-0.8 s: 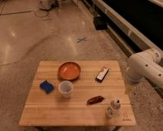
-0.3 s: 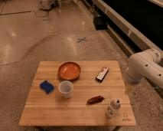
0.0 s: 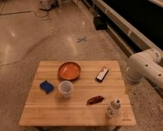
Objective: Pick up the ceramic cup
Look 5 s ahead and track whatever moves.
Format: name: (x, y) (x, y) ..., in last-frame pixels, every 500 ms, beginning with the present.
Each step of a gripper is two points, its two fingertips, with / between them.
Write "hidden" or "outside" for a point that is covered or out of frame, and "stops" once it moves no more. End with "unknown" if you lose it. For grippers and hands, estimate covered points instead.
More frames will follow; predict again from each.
robot's right gripper: (125, 95)/(121, 80) (125, 95)/(121, 80) (125, 95)/(121, 80) (125, 95)/(121, 80) (121, 91)/(117, 76) (108, 86)/(102, 73) (95, 88)/(87, 76) (88, 93)/(78, 82) (82, 95)/(72, 84) (79, 96)/(68, 86) (76, 98)/(64, 89)

